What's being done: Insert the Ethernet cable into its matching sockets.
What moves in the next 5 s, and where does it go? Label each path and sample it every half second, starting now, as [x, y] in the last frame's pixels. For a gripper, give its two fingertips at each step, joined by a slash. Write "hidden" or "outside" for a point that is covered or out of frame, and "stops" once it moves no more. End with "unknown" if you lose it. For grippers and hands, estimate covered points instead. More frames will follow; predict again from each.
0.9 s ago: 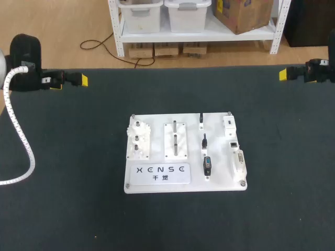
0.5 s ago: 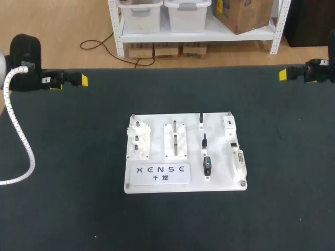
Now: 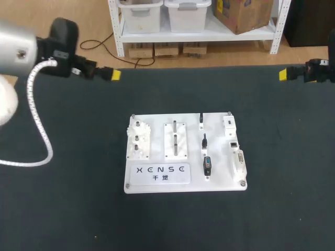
black Ethernet plug: [205, 142] [205, 142] [205, 142] [205, 142] [205, 142] [205, 142] [205, 142] [205, 142] [205, 142] [205, 141] [209, 136]
robot's left gripper: [95, 67]/[116, 75] [135, 77]/[145, 98] [145, 96]/[145, 123] [148, 113]/[150, 140] stops
robot's right gripper: [282, 77]/[304, 79] [282, 77]/[304, 79] [282, 77]/[304, 79] [282, 77]/[304, 79] [281, 78]/[304, 79] [235, 106]/[259, 104] [204, 135]/[233, 130] [197, 142]/[229, 139] [192, 144]/[224, 139] [200, 142]/[213, 141] [203, 139]/[208, 138]

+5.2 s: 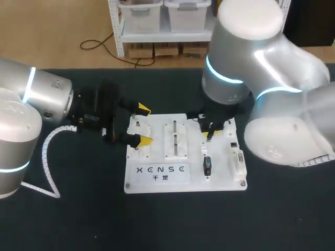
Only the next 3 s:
black Ethernet plug: [210, 133] [232, 133] [238, 136] [238, 136] [237, 136] [236, 136] [237, 139]
robot's right gripper: [207, 134]/[212, 134] [230, 133]/[235, 133] [235, 137]/[240, 137] [235, 137]/[239, 137] [234, 137]/[239, 137] [233, 137]/[238, 136] [235, 139]/[239, 139]

